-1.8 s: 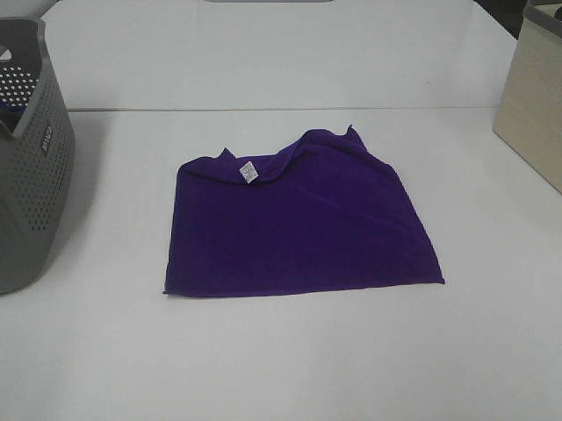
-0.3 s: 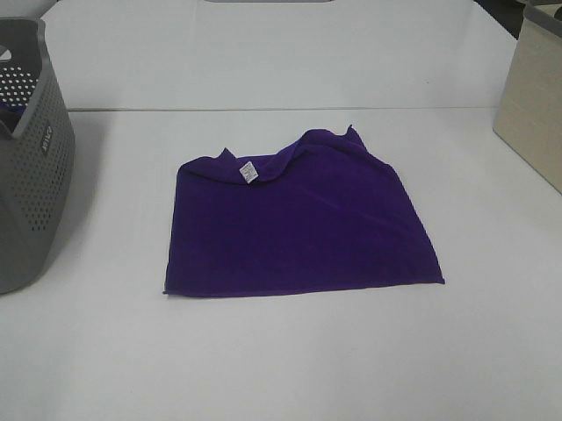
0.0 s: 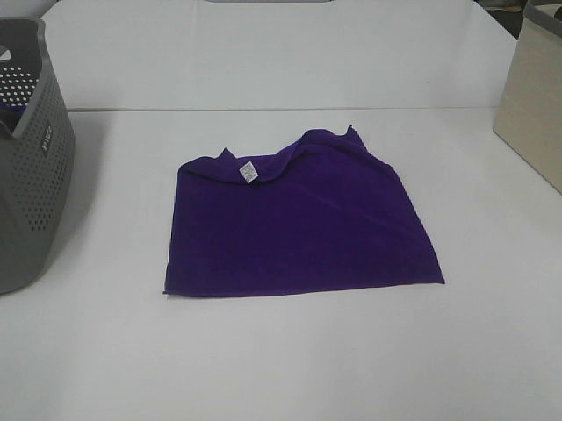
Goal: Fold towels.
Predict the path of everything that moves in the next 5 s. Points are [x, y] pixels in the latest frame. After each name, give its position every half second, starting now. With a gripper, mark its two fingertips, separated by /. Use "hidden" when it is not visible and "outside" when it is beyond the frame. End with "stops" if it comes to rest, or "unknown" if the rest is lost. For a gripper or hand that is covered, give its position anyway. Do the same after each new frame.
left gripper: outside outside outside outside outside outside [115, 219]/[193, 215] [123, 249]/[197, 247] [131, 269]/[202, 268] [139, 267]/[211, 259] [142, 267]/[214, 257]
right gripper: outside outside outside outside outside outside [475, 195]/[539, 207] [464, 213]/[519, 233] [451, 230]/[498, 255] [438, 237]/[480, 264] [434, 234]/[475, 263]

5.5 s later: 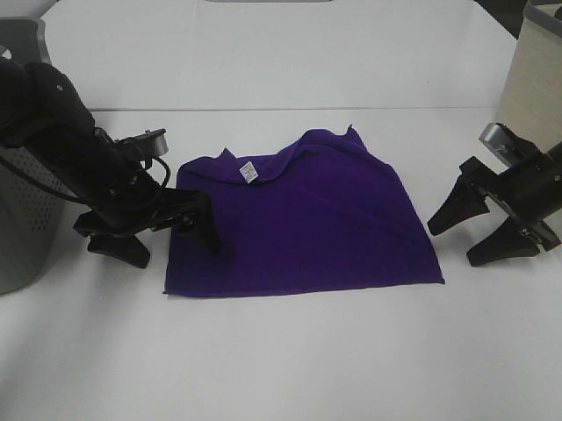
purple towel: [299, 220] [300, 221] [303, 220] [309, 218] [310, 214] [309, 195] [311, 156] [312, 125] [313, 122] [314, 120] [314, 135]
left gripper: [145, 266]/[217, 254] [177, 263]/[248, 250] [211, 262]/[271, 249] [245, 268]/[272, 260] [247, 264]/[256, 262] [226, 228]/[234, 225] [221, 144]/[230, 140] [217, 78]/[227, 74] [224, 87]/[234, 84] [230, 96]/[240, 94] [232, 130]/[243, 129]
right gripper: [431, 232]/[471, 262] [388, 233]/[429, 252] [355, 238]/[392, 246] [354, 252]/[371, 250] [366, 246]/[376, 245] [388, 198]/[396, 201] [399, 106]/[406, 112] [406, 36]/[413, 43] [400, 52]/[408, 56] [394, 67]/[403, 70] [394, 104]/[403, 104]

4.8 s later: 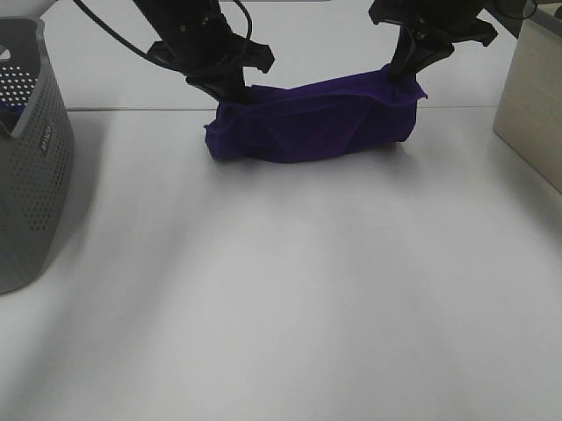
purple towel: [314, 118] [315, 160] [323, 189] [323, 204] [323, 212] [323, 217] stops
left gripper: [234, 102]/[244, 100] [231, 172]/[242, 172] [233, 231]/[245, 229] [231, 246]/[246, 245] [220, 267]/[250, 269] [212, 267]/[269, 277] [206, 253]/[267, 266] [209, 233]/[269, 255] [189, 250]/[247, 259] [167, 270]/[223, 264] [173, 271]/[229, 264]
right gripper: [391, 76]/[400, 78] [400, 146]/[408, 145] [412, 219]/[421, 219] [417, 253]/[429, 253] [423, 264]/[454, 265] [423, 251]/[482, 250] [427, 195]/[492, 200] [429, 172]/[494, 179] [452, 183]/[516, 194] [476, 196]/[539, 212] [453, 228]/[508, 247]

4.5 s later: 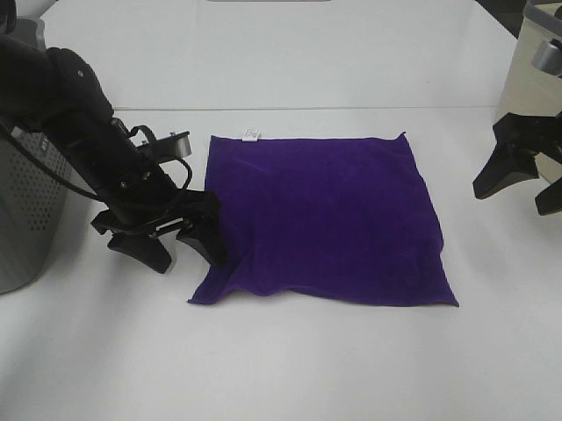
purple towel: [323, 220] [323, 220] [323, 220] [327, 220] [327, 222] [326, 196] [326, 177] [325, 165] stops
left gripper: [165, 271]/[221, 264] [173, 271]/[229, 264] [182, 272]/[237, 265] [221, 279]/[273, 265] [249, 285]/[259, 282] [251, 241]/[261, 237] [263, 194]/[273, 191] [275, 154]/[286, 152] [275, 155]/[287, 152] [256, 138]/[299, 142] [216, 122]/[265, 122]
right gripper: [478, 196]/[541, 213] [451, 230]/[506, 250] [424, 264]/[471, 286] [406, 255]/[443, 280] [405, 284]/[414, 290] [414, 225]/[422, 230] [409, 174]/[417, 179] [401, 136]/[411, 141] [400, 137]/[410, 142] [382, 140]/[422, 155] [402, 82]/[451, 96]

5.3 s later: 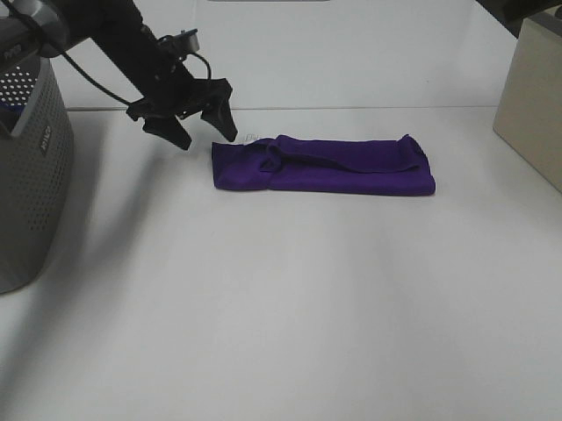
purple towel: [324, 168] [324, 168] [334, 167] [345, 167] [352, 165] [360, 163] [364, 162] [365, 160] [371, 164] stops
left gripper: [187, 148]/[233, 140] [201, 175]/[243, 162] [235, 174]/[262, 164] [270, 170]/[282, 164] [303, 159]/[314, 152] [336, 147]/[345, 140] [360, 143]/[369, 136] [363, 133]/[372, 125] [400, 141]/[408, 133] [397, 102]/[403, 90] [420, 120]/[426, 107]

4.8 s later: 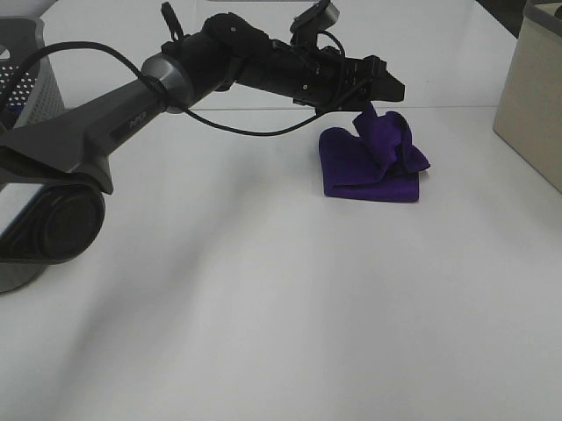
purple towel: [371, 160] [372, 160] [372, 162] [372, 162] [372, 162] [372, 162] [374, 162] [381, 162] [386, 163] [389, 163] [392, 163]
left gripper: [399, 101]/[405, 88] [451, 149]/[457, 135] [481, 124]/[488, 109] [399, 79]/[406, 66] [293, 71]/[300, 59] [256, 69]/[263, 58] [250, 66]/[256, 55] stops
right gripper: outside outside outside outside [396, 11]/[438, 39] [370, 71]/[404, 92] [362, 129]/[395, 143] [382, 136]/[413, 144] [383, 140]/[412, 146] [373, 147]/[402, 154] [375, 126]/[405, 132]

